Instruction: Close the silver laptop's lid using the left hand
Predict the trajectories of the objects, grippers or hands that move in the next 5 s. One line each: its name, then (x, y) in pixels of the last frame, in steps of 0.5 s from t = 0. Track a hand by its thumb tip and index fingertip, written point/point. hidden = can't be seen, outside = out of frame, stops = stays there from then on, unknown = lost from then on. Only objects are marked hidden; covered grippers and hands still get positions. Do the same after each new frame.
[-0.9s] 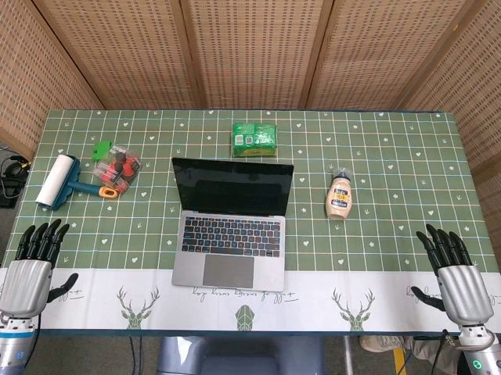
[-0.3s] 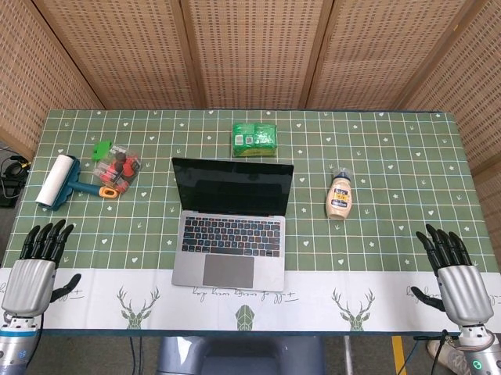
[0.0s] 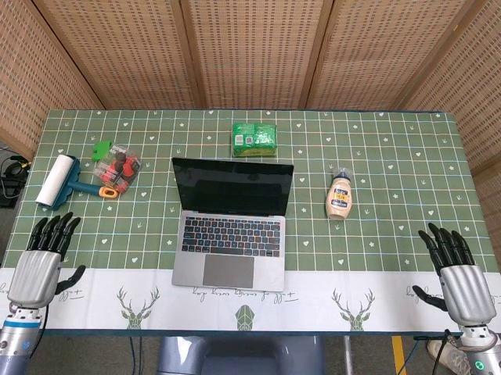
silver laptop: (232, 224) (232, 224) (232, 224) (232, 224) (232, 224) (232, 229) (231, 240) (230, 248) stops
left robot hand: (83, 266)/(79, 218) (119, 214)/(138, 180) (180, 190)/(204, 154) (215, 175)/(238, 144) (226, 175)/(243, 156) (229, 181)/(243, 168) (229, 201)/(243, 190) (224, 225)/(240, 218) (217, 251)/(233, 245) (212, 272)/(229, 267) (212, 283)/(228, 278)
right robot hand: (414, 287)/(420, 231) (421, 282)/(430, 226) (432, 276)/(445, 220) (441, 273)/(458, 217) (443, 272)/(462, 216) (443, 273)/(462, 216) (442, 273)/(461, 216) (440, 274)/(458, 218) stops

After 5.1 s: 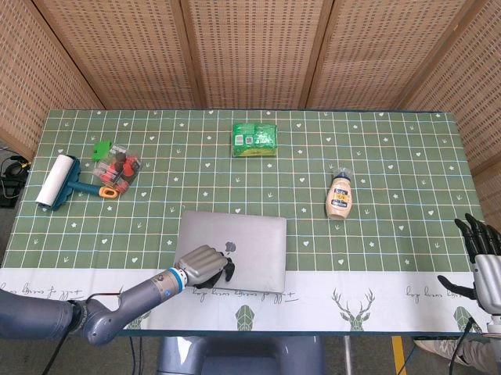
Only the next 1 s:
left robot hand: (211, 285)/(227, 280) (211, 284)/(228, 276) (182, 258)/(201, 213)

